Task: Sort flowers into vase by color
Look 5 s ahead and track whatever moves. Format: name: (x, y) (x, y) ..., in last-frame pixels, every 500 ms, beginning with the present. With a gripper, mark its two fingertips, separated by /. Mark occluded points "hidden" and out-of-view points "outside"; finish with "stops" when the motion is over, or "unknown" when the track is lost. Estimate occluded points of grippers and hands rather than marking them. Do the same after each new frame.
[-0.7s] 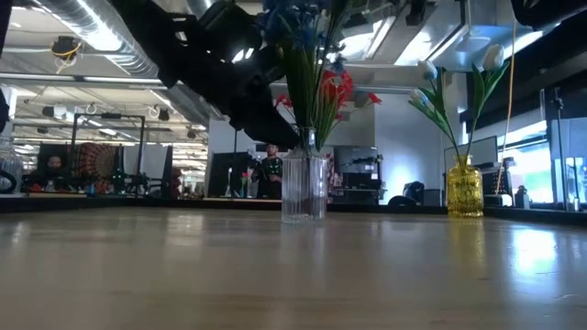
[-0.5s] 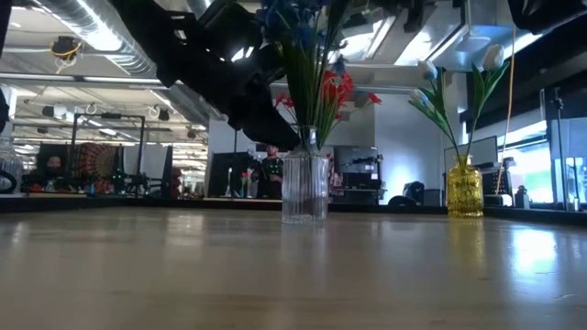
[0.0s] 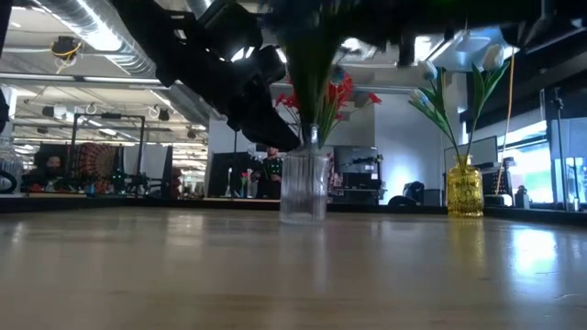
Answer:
clear ribbed glass vase: (305, 180) (305, 179) (310, 179) (316, 179) stops
blue flower bouquet: (311, 60) (312, 65) (317, 65) (323, 63) stops
robot's left gripper: (298, 149)/(297, 144) (299, 147)/(298, 142) (272, 120)/(270, 111) (203, 82)/(202, 61) (212, 35)/(205, 10) (189, 42)/(170, 19) (158, 45)/(134, 27) (142, 64)/(116, 51) (144, 75)/(119, 64) stops
robot's right gripper: (327, 26)/(327, 26) (318, 86)/(319, 88) (318, 53)/(330, 68) outside outside outside (480, 9)/(478, 13) (492, 22)/(486, 26) (490, 80)/(485, 84) stops

